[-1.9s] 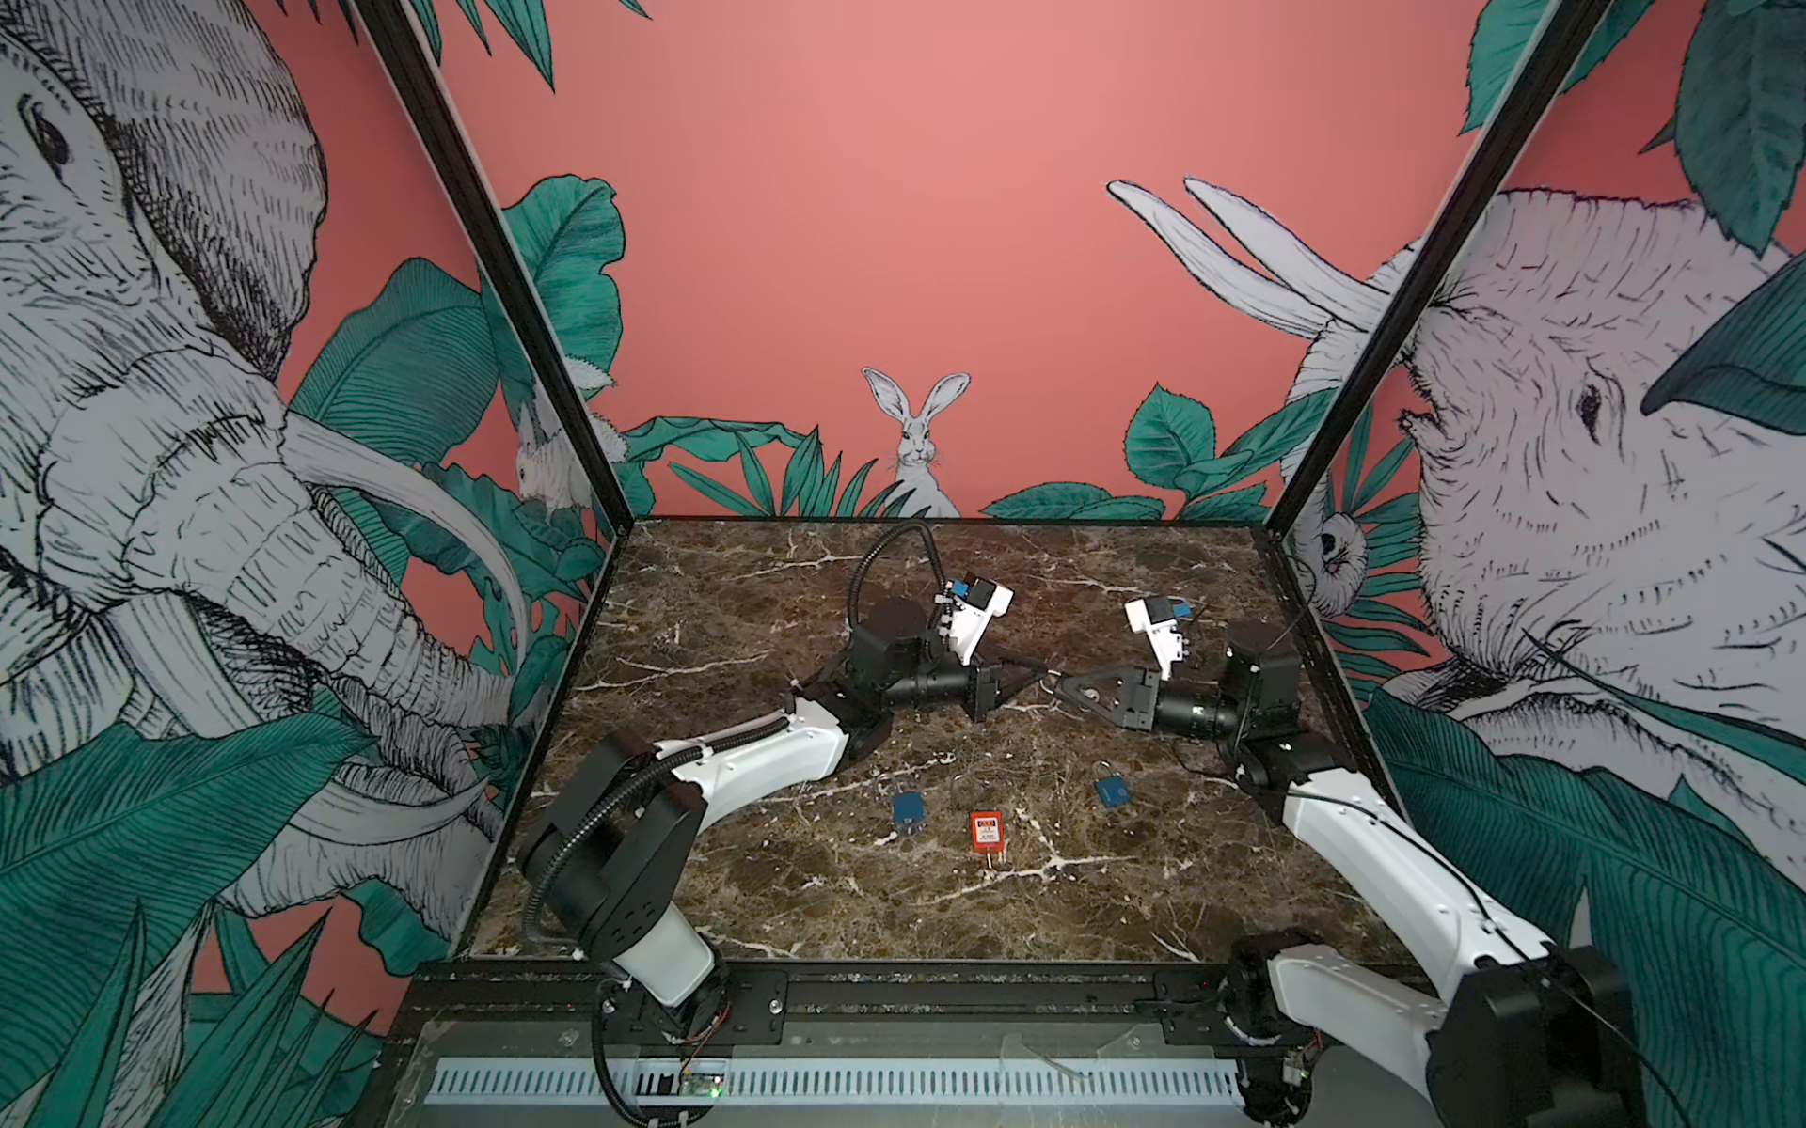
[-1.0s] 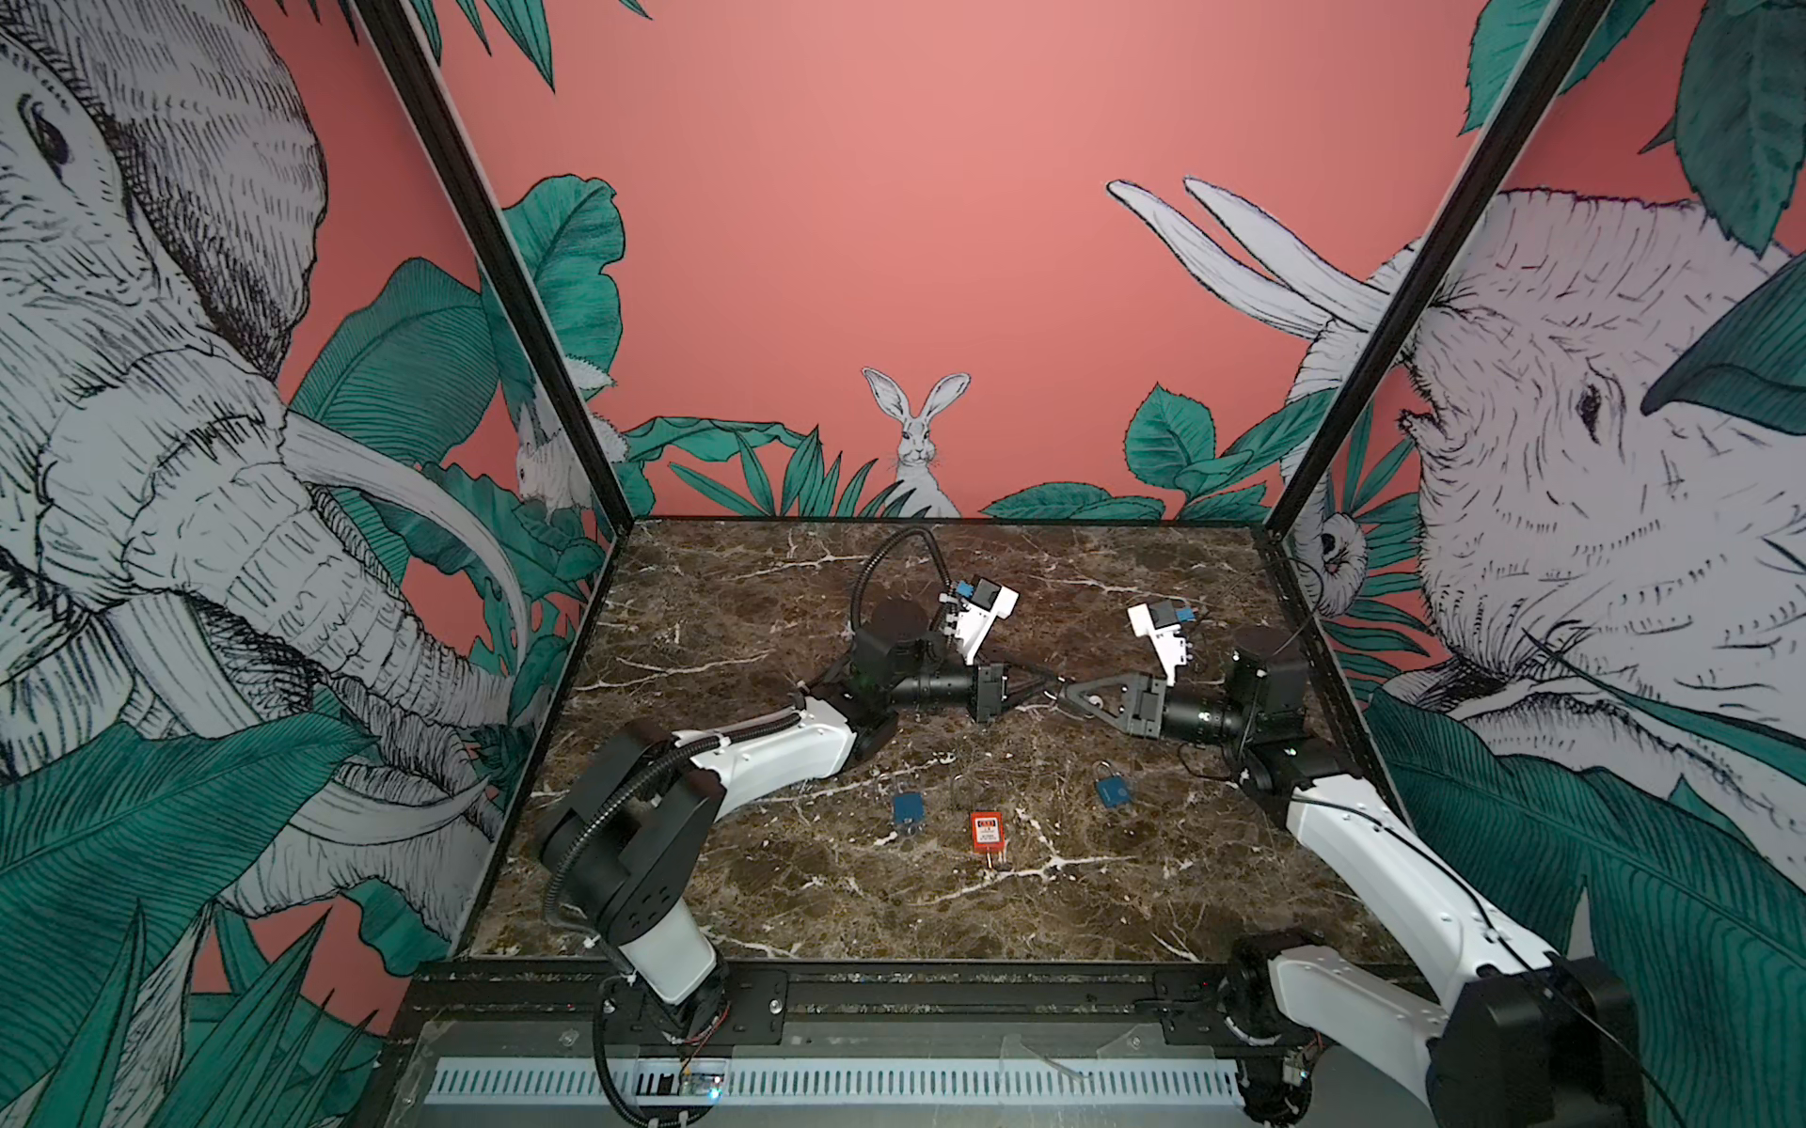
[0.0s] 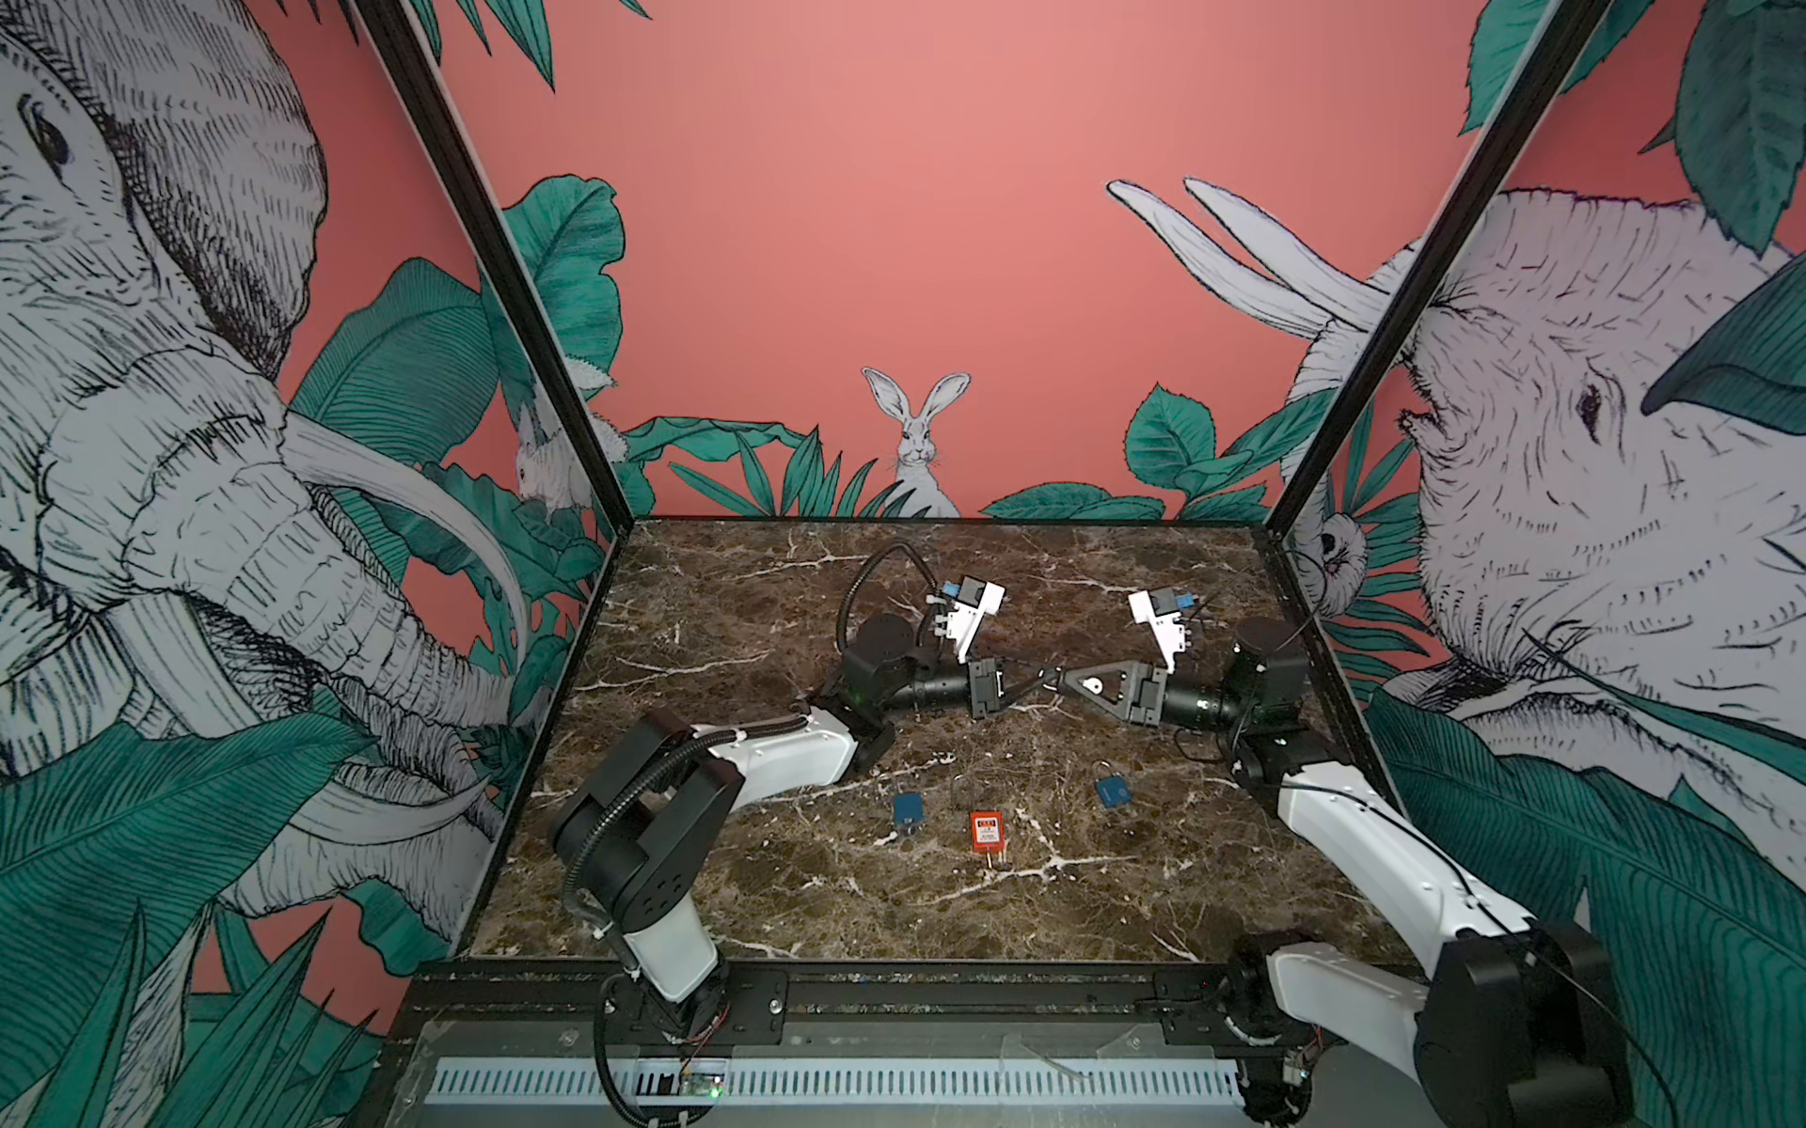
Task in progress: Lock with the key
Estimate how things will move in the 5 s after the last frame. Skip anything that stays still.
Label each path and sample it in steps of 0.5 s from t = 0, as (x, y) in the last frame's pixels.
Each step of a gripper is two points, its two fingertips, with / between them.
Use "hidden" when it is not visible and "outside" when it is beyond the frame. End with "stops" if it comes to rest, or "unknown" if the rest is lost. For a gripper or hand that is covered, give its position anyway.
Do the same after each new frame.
small black padlock with key: (1064, 682) (1075, 699) (1075, 702) (1072, 699) (1072, 699) (1072, 699) (1072, 699) (1065, 695) (1049, 693) (1057, 756) (1051, 798)
robot's left gripper: (1057, 675)/(1057, 676) (1056, 686)/(1056, 687) (1057, 690)/(1057, 690) (1058, 687)/(1058, 688) (1058, 688)/(1059, 689) (1059, 688)/(1059, 689) (1058, 688)/(1058, 688) (1051, 679)/(1051, 679) (1033, 668)/(1034, 669) (1065, 760)/(1066, 761) (1054, 796)/(1055, 797)
robot's right gripper: (1067, 678)/(1068, 678) (1096, 672)/(1101, 671) (1105, 697)/(1108, 695) (1100, 706)/(1102, 704) (1095, 708)/(1096, 707) (1092, 710)/(1093, 710) (1091, 712)/(1091, 712) (1094, 711)/(1094, 711) (1108, 707)/(1108, 707) (1097, 764)/(1097, 764) (1095, 778)/(1095, 778)

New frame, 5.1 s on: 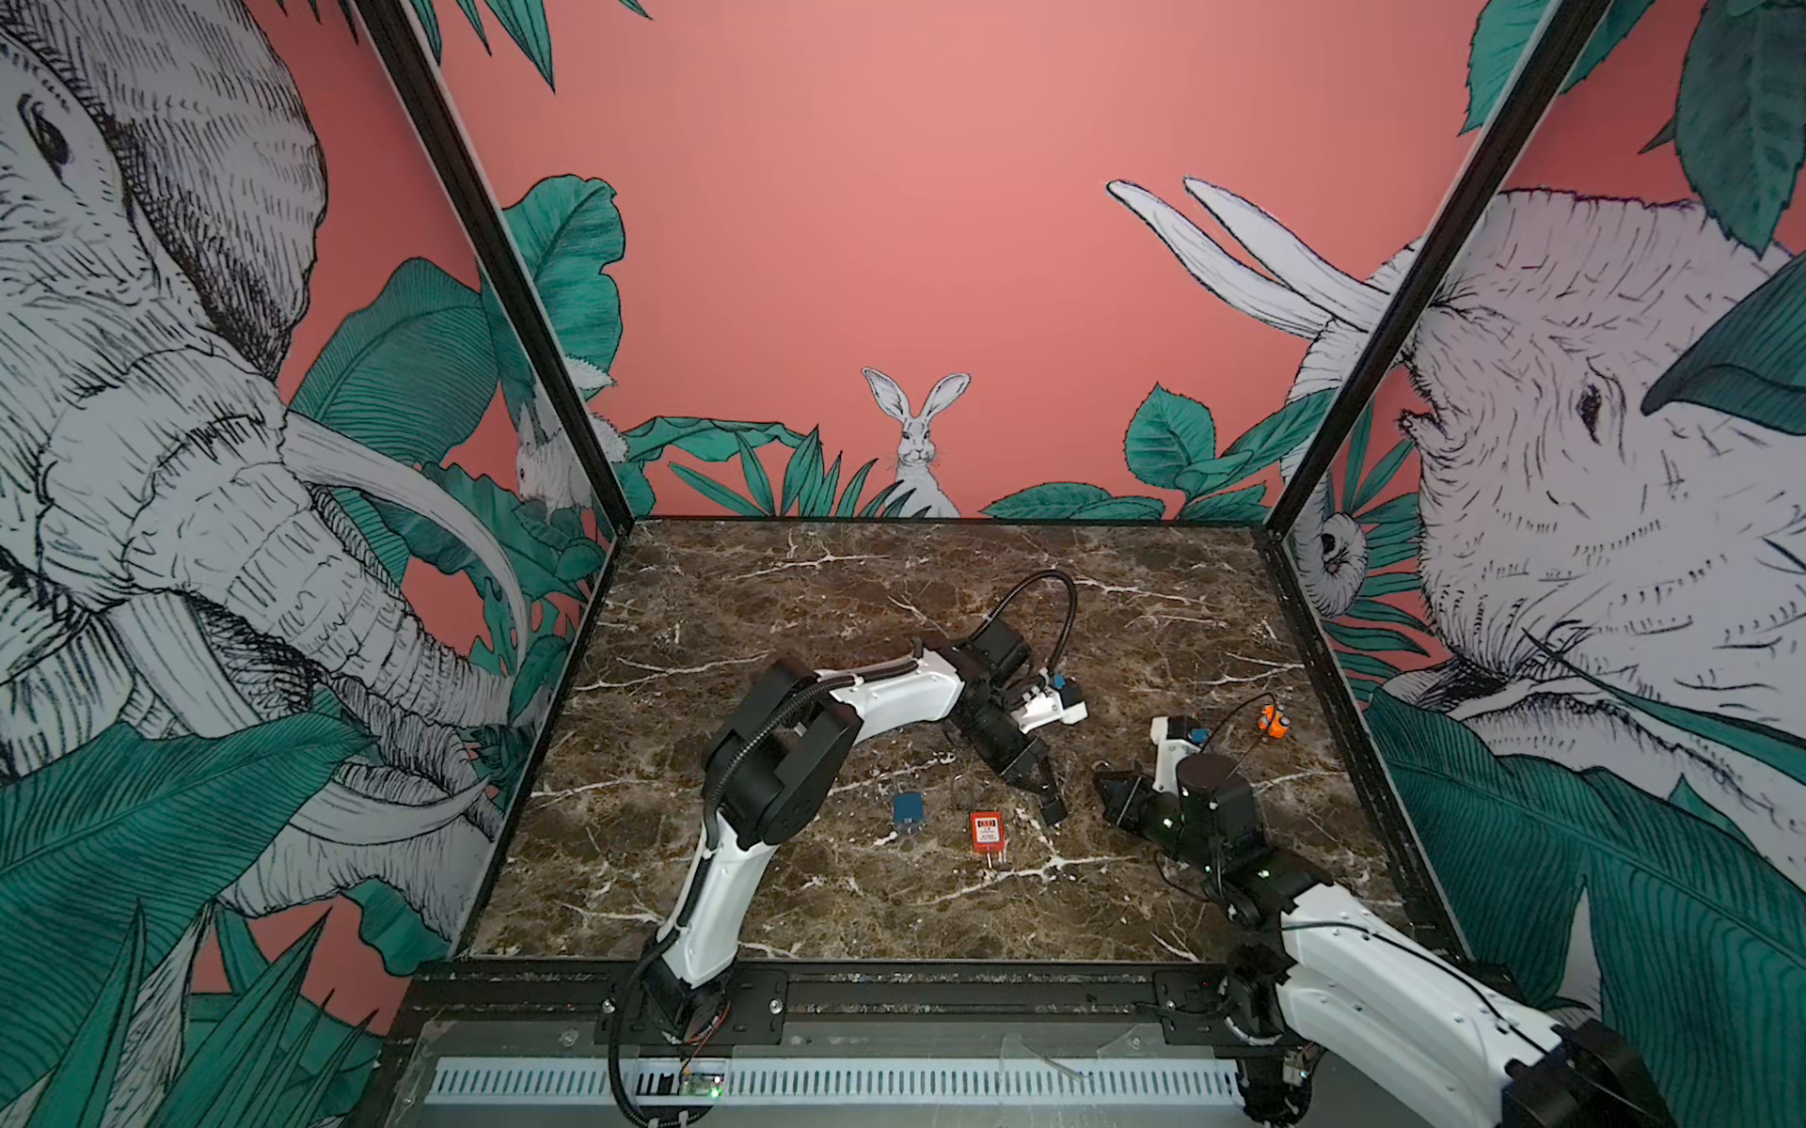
robot's left gripper: (1055, 795)/(1056, 796) (1052, 798)/(1053, 799) (1045, 778)/(1062, 794) (1022, 732)/(1062, 767) (952, 649)/(1011, 678) (919, 647)/(981, 668) (909, 657)/(970, 675) (887, 656)/(947, 670) stops
robot's right gripper: (1094, 778)/(1094, 778) (1081, 798)/(1082, 798) (1071, 801)/(1071, 801) (1067, 794)/(1082, 800) (1061, 772)/(1079, 774) (1012, 798)/(1037, 792) (987, 815)/(1025, 801) (968, 826)/(1010, 809) (962, 830)/(1001, 815) stops

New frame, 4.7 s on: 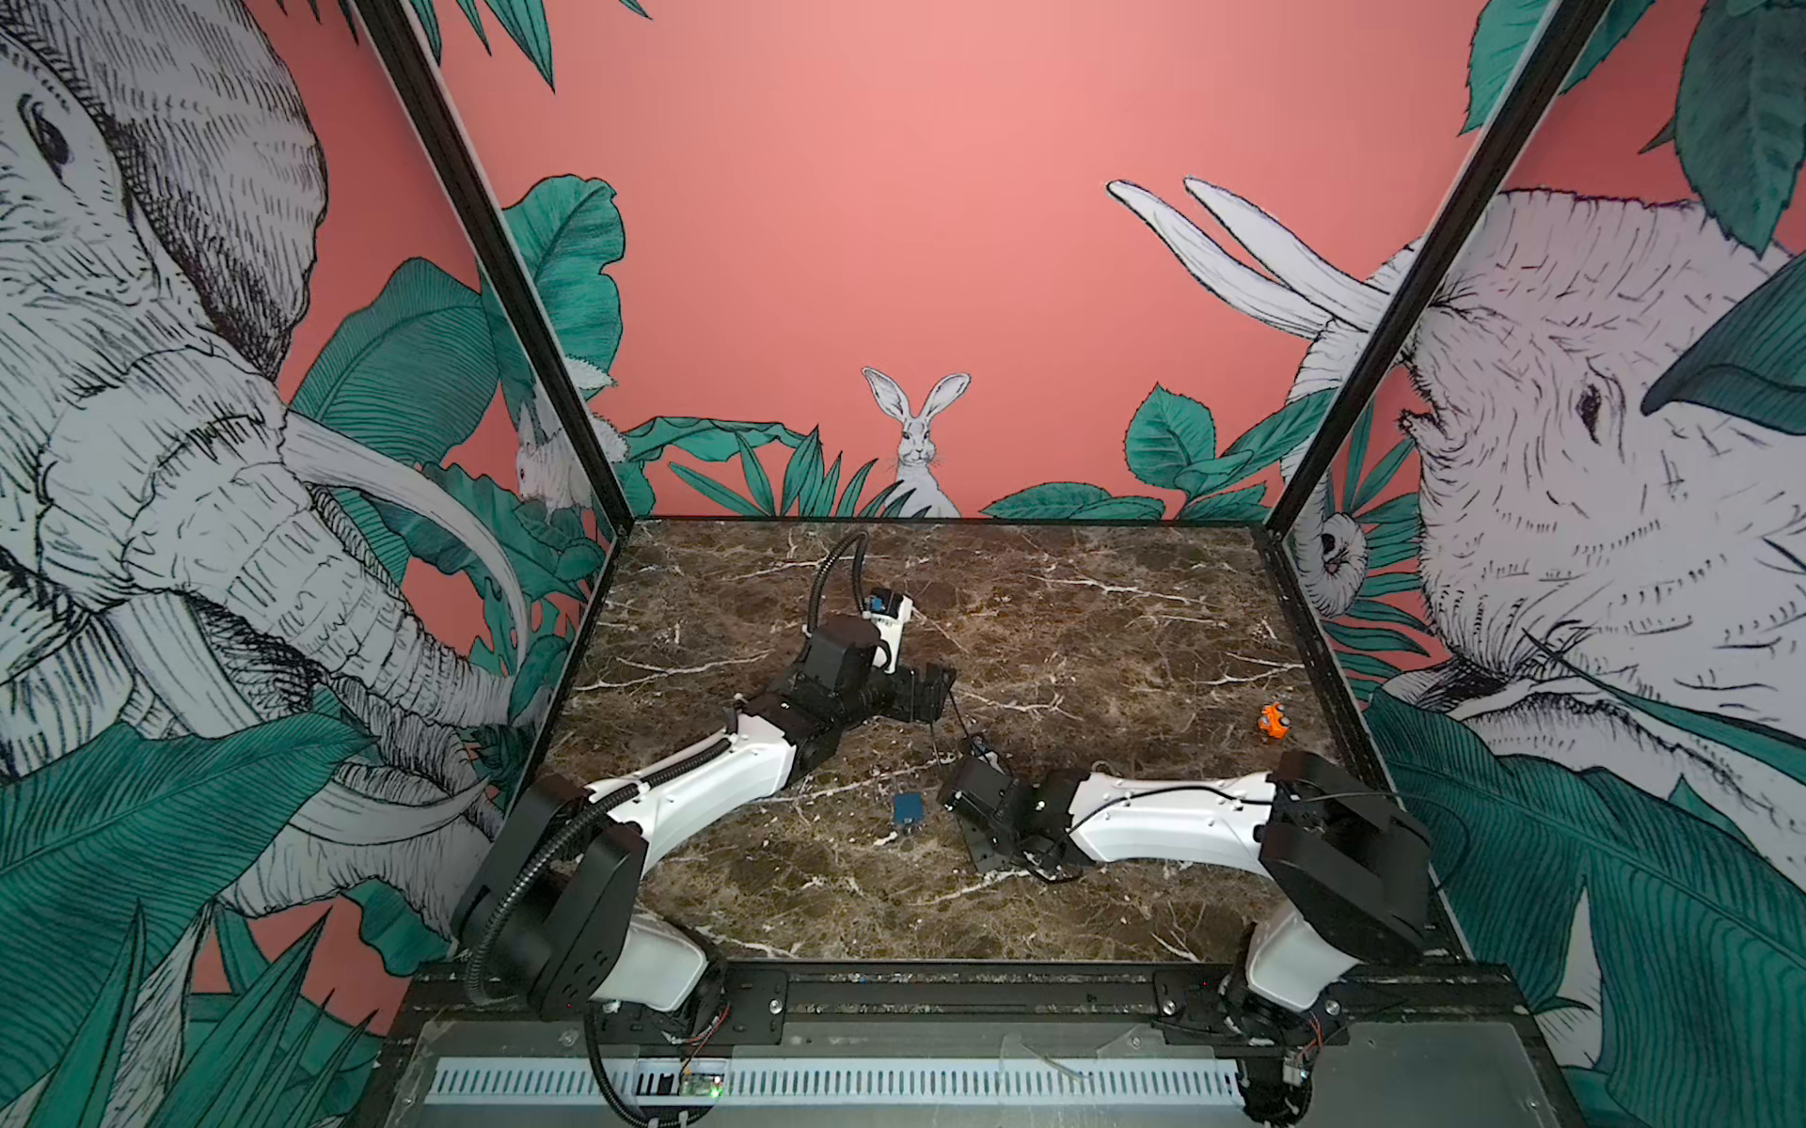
red padlock with key: hidden hidden hidden hidden hidden hidden (1019, 787) (1013, 779) (1014, 759) (1019, 745) (1021, 740)
robot's left gripper: (894, 662)/(952, 674) (898, 661)/(955, 673) (899, 662)/(956, 674) (902, 663)/(958, 674) (906, 664)/(959, 675) (917, 667)/(967, 677) (953, 670)/(992, 691) (991, 683)/(1010, 713) (1004, 703)/(1010, 728) (1009, 704)/(1011, 714) (1011, 704)/(1011, 705)
robot's right gripper: (971, 836)/(1003, 824) (966, 834)/(996, 823) (968, 834)/(1000, 822) (973, 837)/(1002, 826) (978, 839)/(1003, 829) (980, 840)/(1002, 829) (1013, 808)/(1031, 796) (1014, 812)/(1025, 804) (1019, 773)/(1025, 770) (1021, 766)/(1027, 765) (1026, 760)/(1032, 759)

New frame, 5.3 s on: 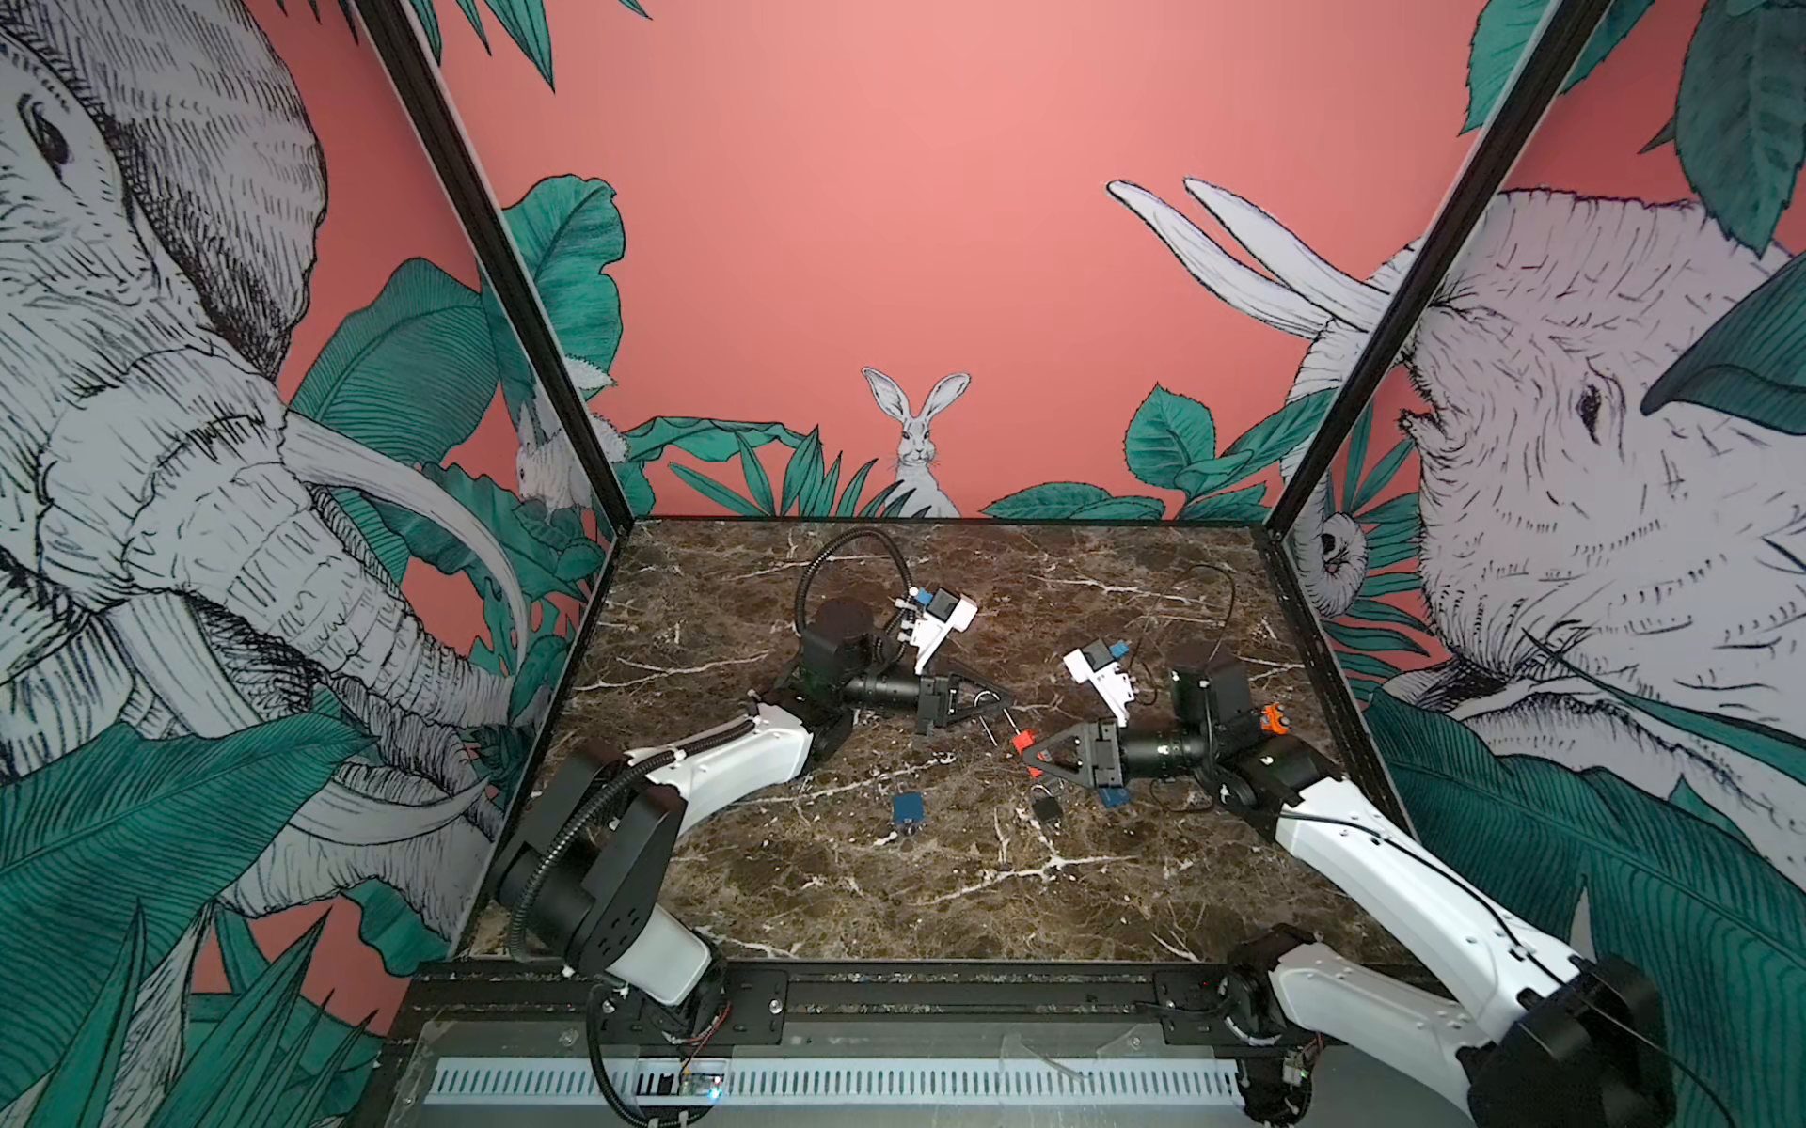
red padlock with key: (1021, 739) (1028, 737) (1034, 735) (1036, 732) (1036, 722) (1038, 699) (1031, 692) (1030, 672) stops
robot's left gripper: (1012, 702)/(1013, 703) (1017, 706)/(1019, 712) (1018, 703)/(1019, 711) (1020, 720)/(1020, 721) (1024, 702)/(1025, 703) (1029, 679)/(1029, 679) (1024, 664)/(1024, 663) (1018, 632)/(1018, 632) stops
robot's right gripper: (1025, 756)/(1032, 755) (1034, 753)/(1043, 749) (1045, 743)/(1053, 737) (1043, 738)/(1052, 730) (1041, 724)/(1051, 718) (1045, 698)/(1058, 695) (1071, 666)/(1092, 663) (1093, 690)/(1110, 673) (1061, 697)/(1074, 671) (1040, 677)/(1052, 654) (1031, 679)/(1041, 660)

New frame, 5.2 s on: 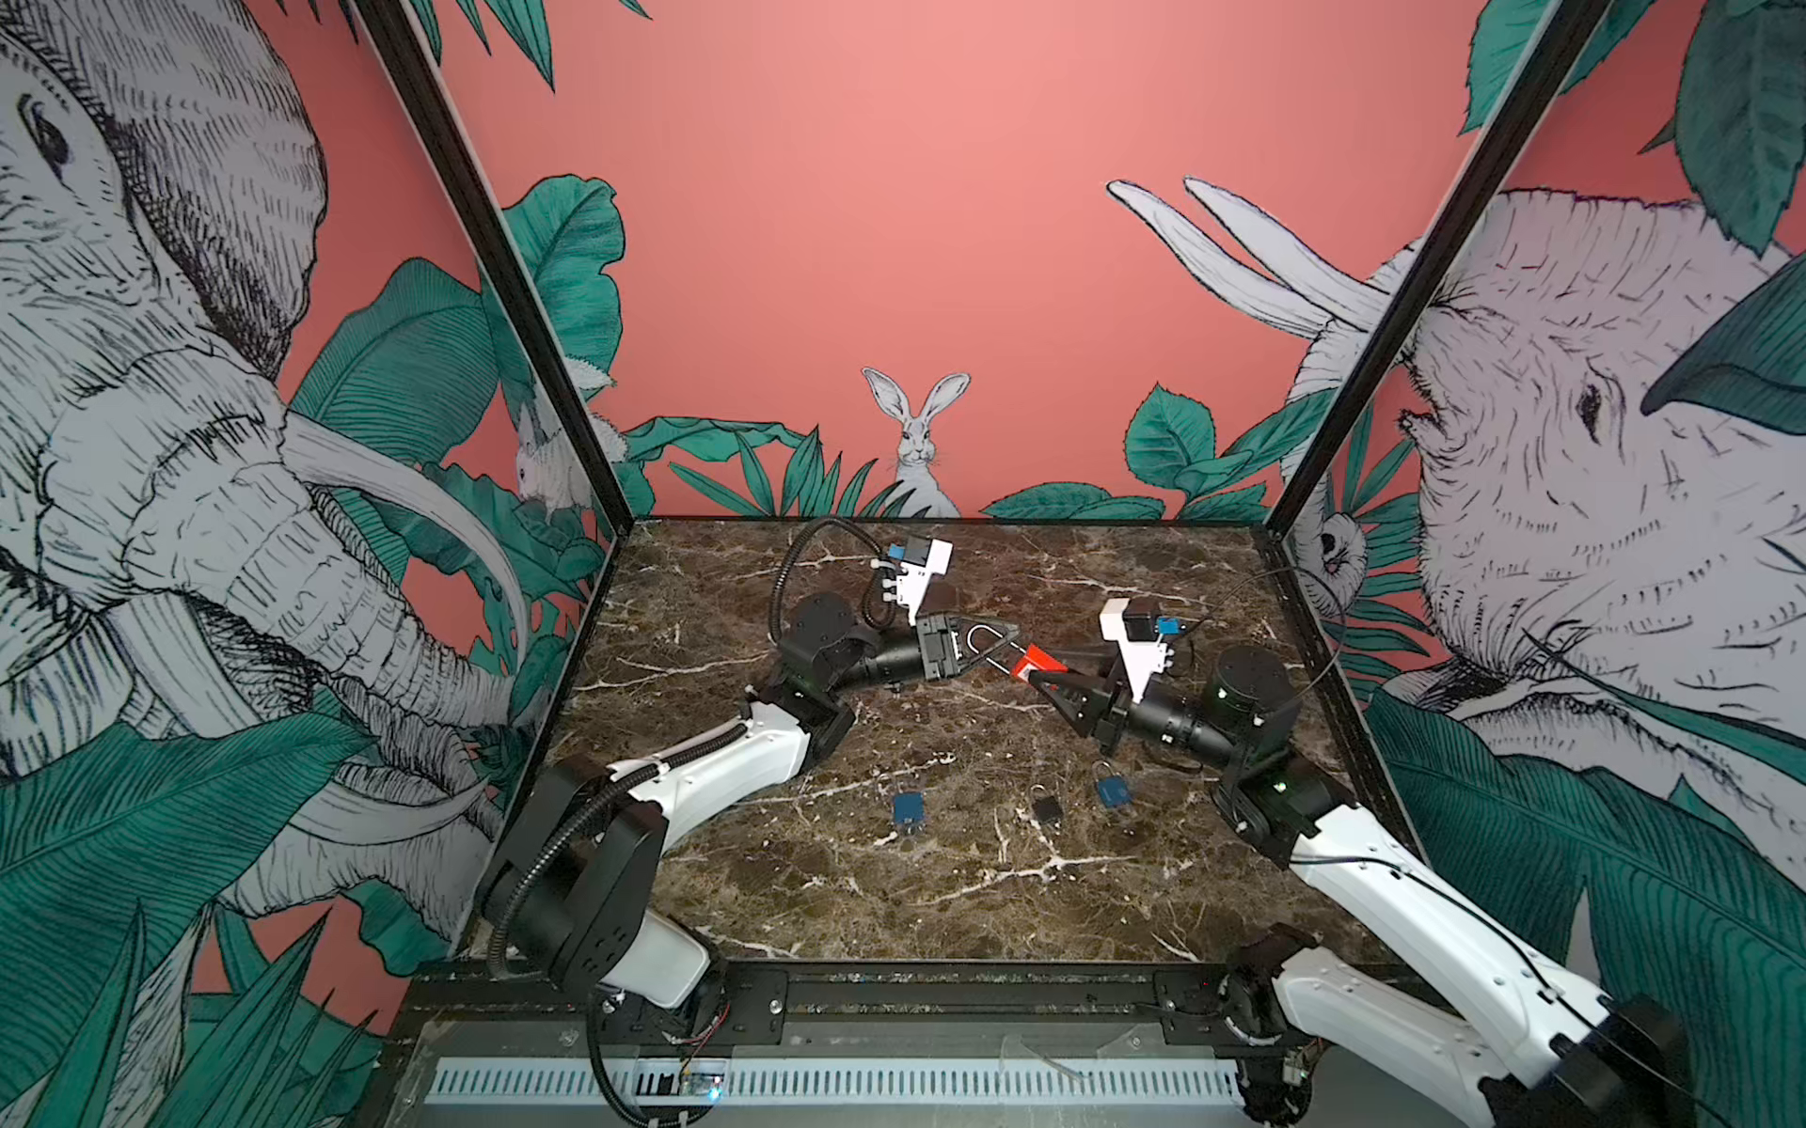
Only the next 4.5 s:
robot's left gripper: (1018, 629)/(1018, 629) (1016, 634)/(1018, 634) (1006, 653)/(1011, 664) (1004, 671)/(1007, 679) stops
robot's right gripper: (1029, 680)/(1038, 663) (1029, 678)/(1034, 669) (1050, 676)/(1052, 668) (1058, 677)/(1059, 670) (1056, 674)/(1056, 667) (1038, 670)/(1037, 664) (1034, 670)/(1035, 663) (1081, 652)/(1087, 642) (1097, 647)/(1099, 654) (1089, 666)/(1088, 676)

